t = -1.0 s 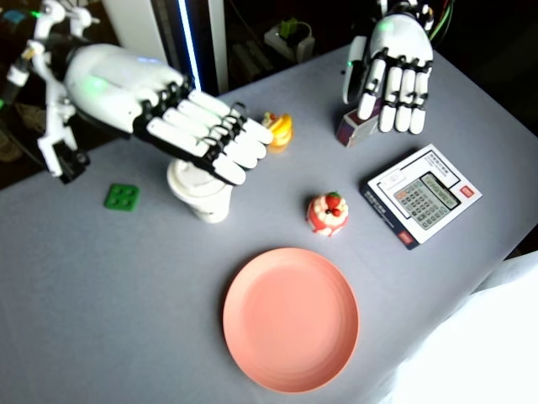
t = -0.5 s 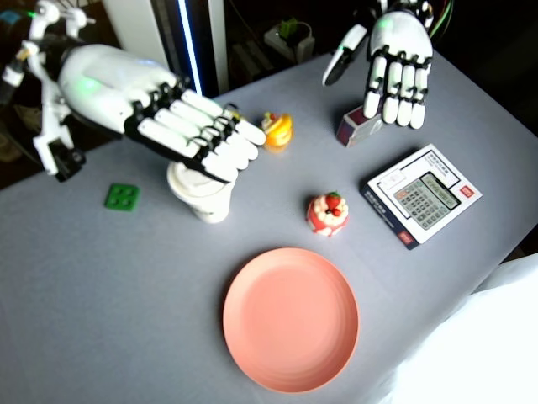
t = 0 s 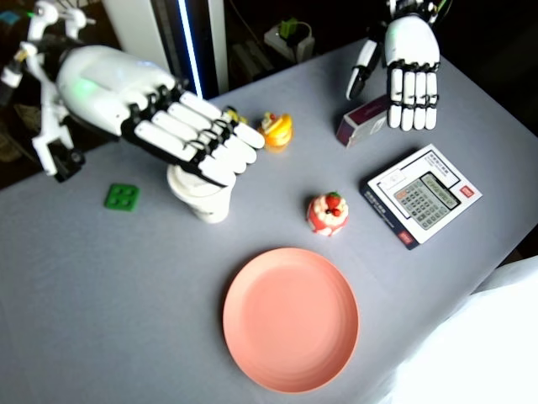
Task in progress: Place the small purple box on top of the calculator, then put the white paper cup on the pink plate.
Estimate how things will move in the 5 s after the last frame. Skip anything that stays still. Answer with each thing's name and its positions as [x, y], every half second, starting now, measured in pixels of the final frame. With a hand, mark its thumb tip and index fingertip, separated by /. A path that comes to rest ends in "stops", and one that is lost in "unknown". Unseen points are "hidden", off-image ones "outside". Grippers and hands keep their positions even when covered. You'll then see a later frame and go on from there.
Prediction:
small purple box: [367, 120] [367, 120] [366, 117] [372, 111] [396, 124] [420, 157] [427, 170] [425, 177] stops
left robot hand: [230, 113]/[261, 142] [230, 113]/[261, 142] [227, 114]/[261, 144] [226, 116]/[260, 146] [222, 120]/[258, 149] [220, 123]/[256, 151] [219, 122]/[256, 149] [221, 113]/[256, 138] [214, 136]/[257, 157] [207, 160]/[258, 177] [196, 172]/[257, 196]
right robot hand: [350, 98]/[394, 125] [344, 103]/[375, 137] [354, 106]/[372, 133] [362, 99]/[377, 124] [385, 109]/[409, 132] [408, 142]/[440, 163] [409, 150]/[454, 173] [399, 133]/[476, 156] [401, 124]/[471, 135] [403, 114]/[466, 114] [398, 114]/[458, 115]

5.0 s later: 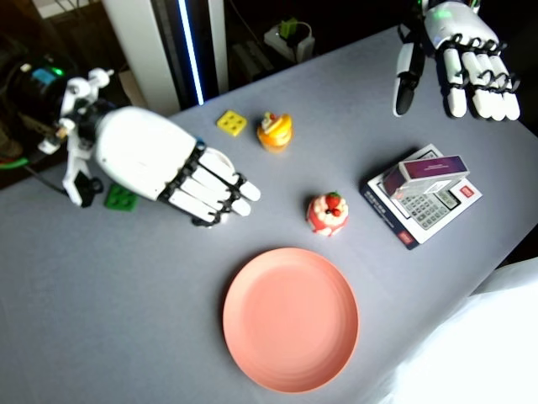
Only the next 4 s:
white paper cup: [202, 185] [201, 178] [245, 205] [273, 244] [287, 275] [297, 281] [303, 284] [301, 281] [299, 278]
left robot hand: [196, 172]/[257, 196] [190, 173]/[230, 189] [230, 200]/[281, 225] [253, 238]/[313, 272] [263, 266]/[333, 309] [269, 265]/[353, 322] [266, 243]/[351, 302] [247, 186]/[316, 235] [229, 130]/[281, 168]
right robot hand: [398, 114]/[458, 115] [397, 114]/[456, 118] [397, 114]/[453, 121] [394, 116]/[449, 128] [391, 118]/[447, 131] [393, 117]/[449, 127] [393, 113]/[453, 120] [393, 104]/[458, 107] [393, 95]/[463, 94]

